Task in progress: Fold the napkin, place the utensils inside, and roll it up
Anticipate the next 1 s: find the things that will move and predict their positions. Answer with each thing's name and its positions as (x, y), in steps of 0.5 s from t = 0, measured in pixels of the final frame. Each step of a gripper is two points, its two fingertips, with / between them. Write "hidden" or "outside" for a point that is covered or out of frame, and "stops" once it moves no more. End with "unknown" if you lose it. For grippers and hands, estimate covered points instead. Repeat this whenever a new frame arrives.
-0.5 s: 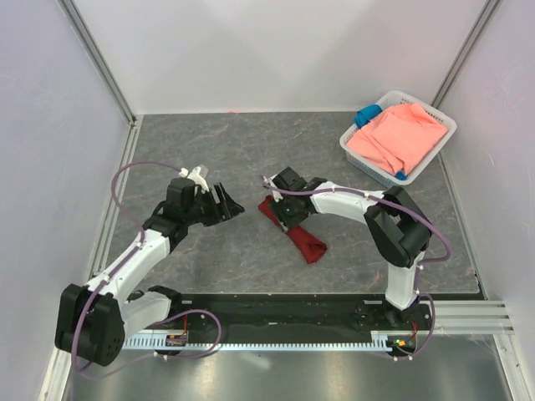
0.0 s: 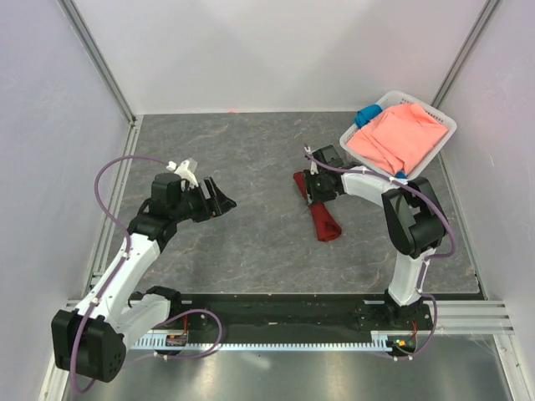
robot's right gripper: (309, 203)/(318, 201) (306, 201)/(328, 198) (313, 188)/(337, 184)

